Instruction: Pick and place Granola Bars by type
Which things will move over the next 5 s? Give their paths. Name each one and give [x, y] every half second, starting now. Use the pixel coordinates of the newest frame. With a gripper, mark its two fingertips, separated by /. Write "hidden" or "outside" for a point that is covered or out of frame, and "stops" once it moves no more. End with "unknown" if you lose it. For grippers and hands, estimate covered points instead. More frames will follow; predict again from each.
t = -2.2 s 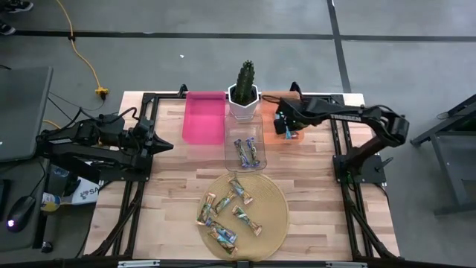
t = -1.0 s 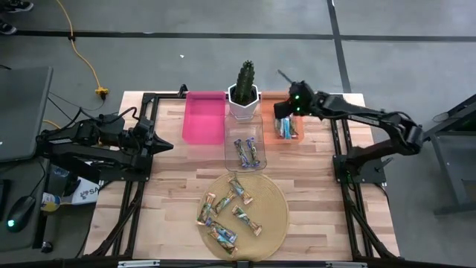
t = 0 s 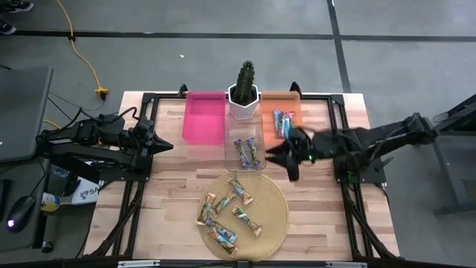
robot's right gripper: [264, 158]/[265, 152] [257, 192]/[258, 185] [239, 211]/[240, 203] [227, 228]/[229, 219] [231, 237]/[232, 229] [240, 228]/[242, 221] [244, 227]/[248, 219] [242, 225]/[248, 215] [246, 226]/[251, 216] [248, 223]/[250, 219] [239, 219]/[241, 216]

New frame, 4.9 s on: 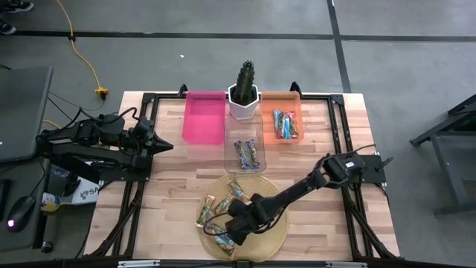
green and silver granola bar: hidden hidden [202, 167] [202, 144] [201, 135] [201, 133] [201, 133] [201, 132] [202, 131] [202, 130] [201, 124]
robot's left gripper: [175, 147]/[175, 147] [175, 146]/[175, 146] [182, 143]/[182, 143] [187, 138]/[186, 142] [199, 129]/[198, 141] [206, 126]/[205, 138] [205, 127]/[204, 133] [205, 127]/[204, 132] [205, 127]/[204, 132] [204, 127]/[204, 132] [202, 116]/[203, 121]
robot's right gripper: [242, 221]/[243, 218] [223, 201]/[224, 198] [202, 173]/[203, 170] [203, 150]/[205, 147] [203, 141]/[204, 137] [203, 141]/[204, 138] [203, 142]/[204, 138] [203, 142]/[204, 138] [203, 142]/[204, 139] [203, 144]/[205, 136] [223, 139]/[228, 130]

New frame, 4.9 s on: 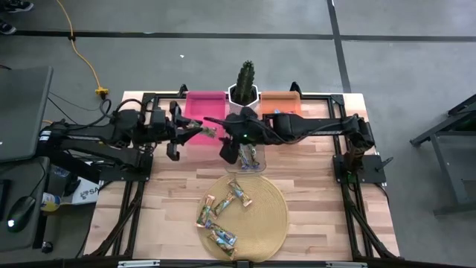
green and silver granola bar: [203, 129] [197, 115] hidden hidden [204, 124] stops
robot's left gripper: [203, 122]/[204, 127] [196, 104]/[199, 107] [200, 100]/[204, 102] [200, 110]/[203, 111] [198, 116]/[203, 117] [196, 113]/[206, 115] [194, 110]/[198, 116] [187, 141]/[188, 147] [186, 166]/[187, 173] [188, 184]/[195, 190] [197, 196]/[206, 201]
robot's right gripper: [219, 138]/[224, 129] [228, 151]/[233, 142] [228, 159]/[234, 150] [228, 164]/[234, 155] [229, 164]/[234, 155] [230, 165]/[235, 156] [230, 165]/[235, 156] [230, 165]/[235, 156] [231, 164]/[236, 155] [234, 164]/[239, 154] [252, 160]/[256, 150]

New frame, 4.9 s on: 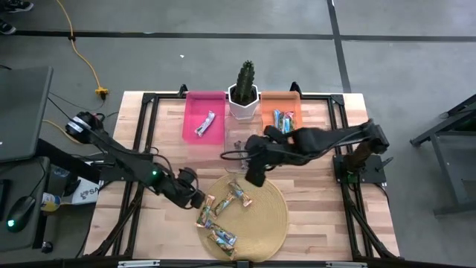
robot's left gripper: [195, 194]/[204, 200] [199, 198]/[208, 202] [197, 199]/[206, 204] [204, 202]/[211, 206] [202, 202]/[209, 206] [205, 199]/[213, 203] [204, 200]/[212, 204] stops
robot's right gripper: [246, 162]/[250, 152] [285, 157]/[291, 146] [283, 179]/[288, 170] [279, 184]/[284, 175] [279, 184]/[281, 176] [284, 172]/[286, 165] [285, 159]/[287, 152] [278, 153]/[280, 146] [280, 163]/[281, 155] [282, 160]/[282, 158] [283, 156]/[283, 156]

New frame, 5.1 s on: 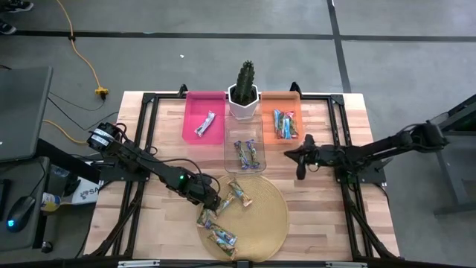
brown and blue granola bar: [205, 211] [205, 211] [205, 211] [206, 211] [209, 201] [211, 192] [214, 182] [201, 139] [190, 104] [195, 107] [200, 119]
robot's left gripper: [202, 201]/[210, 205] [202, 201]/[210, 205] [202, 201]/[210, 205] [203, 202]/[208, 205] [205, 202]/[209, 204] [212, 198]/[215, 200] [215, 171]/[216, 174] [197, 129]/[199, 131] [184, 96]/[187, 97] [193, 100]/[196, 100] [194, 112]/[198, 112]
robot's right gripper: [283, 154]/[283, 154] [288, 149]/[288, 149] [296, 143]/[296, 143] [297, 145]/[297, 145] [296, 146]/[296, 146] [295, 152]/[295, 152] stops

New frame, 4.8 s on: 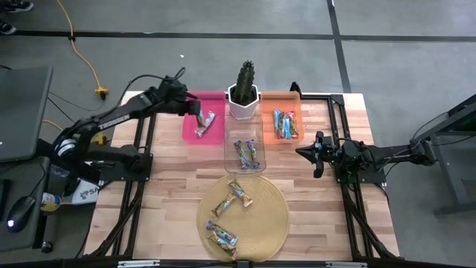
brown and blue granola bar: [199, 117] [200, 122] [199, 126] [195, 128] stops
robot's left gripper: [196, 108]/[199, 108] [193, 114]/[197, 115] [194, 116]/[198, 117] [192, 116]/[199, 118] [202, 111]/[206, 113] [210, 131]/[209, 136] [218, 165]/[216, 174] [232, 190]/[229, 201] [242, 197]/[236, 207] [239, 207]/[230, 211] [241, 202]/[232, 206]

